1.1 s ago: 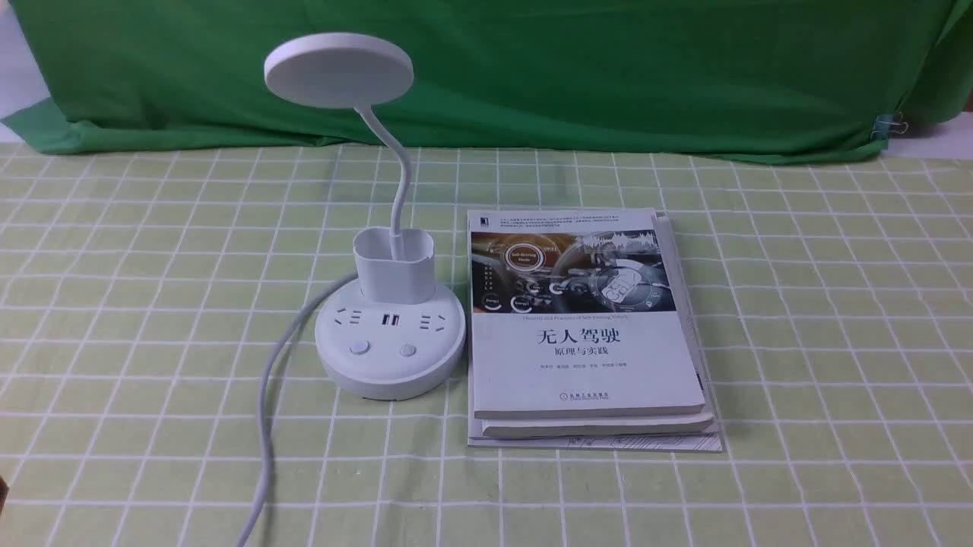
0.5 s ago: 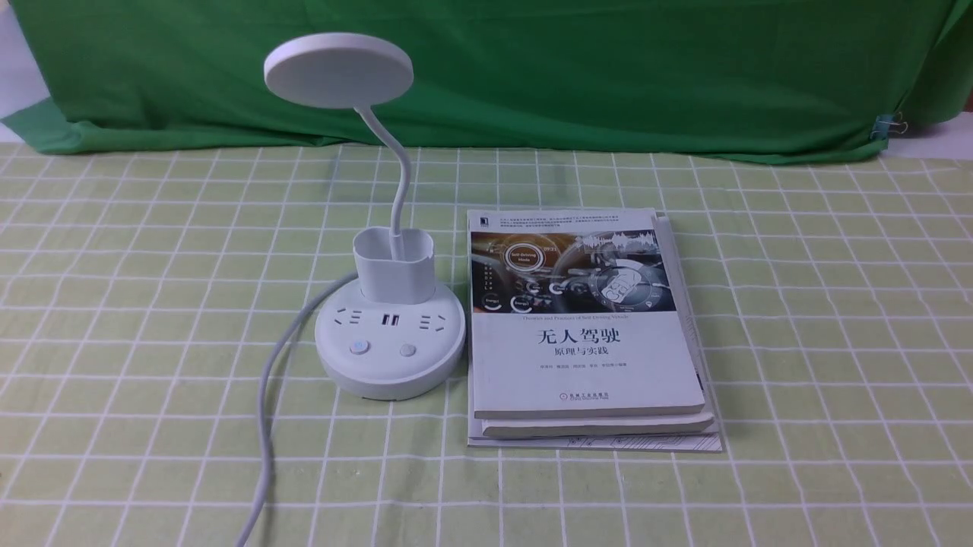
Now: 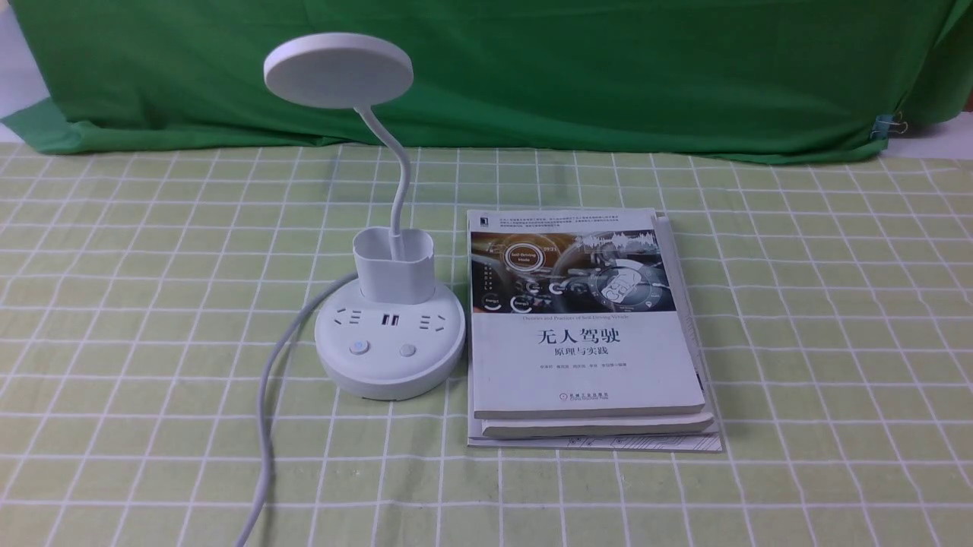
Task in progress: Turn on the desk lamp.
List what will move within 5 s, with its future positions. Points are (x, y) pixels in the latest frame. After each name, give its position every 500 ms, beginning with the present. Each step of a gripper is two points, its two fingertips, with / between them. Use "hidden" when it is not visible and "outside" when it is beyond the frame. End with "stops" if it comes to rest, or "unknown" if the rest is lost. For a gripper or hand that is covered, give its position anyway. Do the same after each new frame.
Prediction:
robot's left gripper: outside outside outside (36, 319)/(39, 318) (163, 352)/(166, 352) (377, 308)/(379, 309) (410, 330)/(412, 331) (407, 339)/(409, 339) (407, 345)/(409, 346) (413, 331)/(415, 332) (414, 343)/(416, 344)

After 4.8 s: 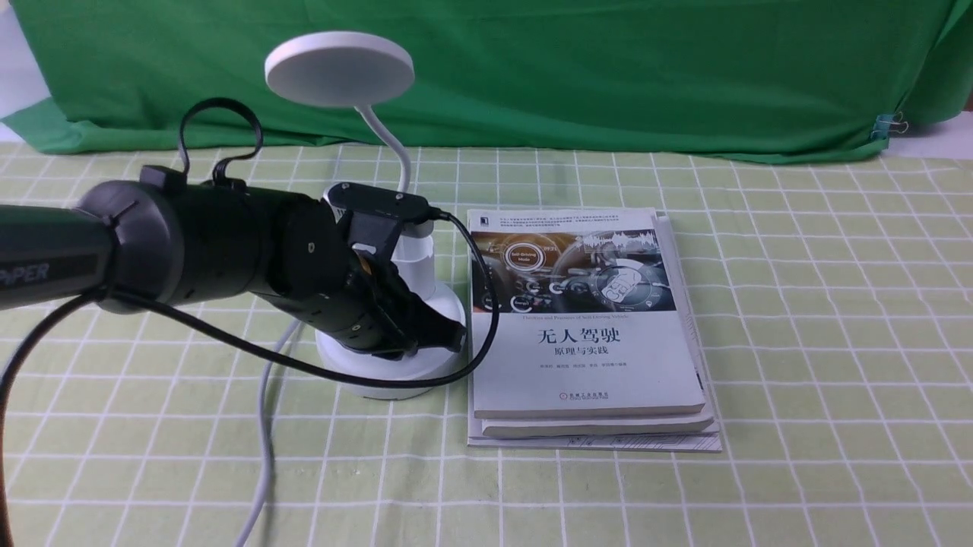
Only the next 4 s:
robot's left gripper: (414, 344)/(416, 344) (416, 347)/(418, 348) (408, 337)/(410, 338) (302, 430)/(304, 431) (166, 438)/(168, 439) (146, 434)/(149, 435) (90, 385)/(93, 387) (68, 519)/(71, 519) (30, 497)/(33, 498)

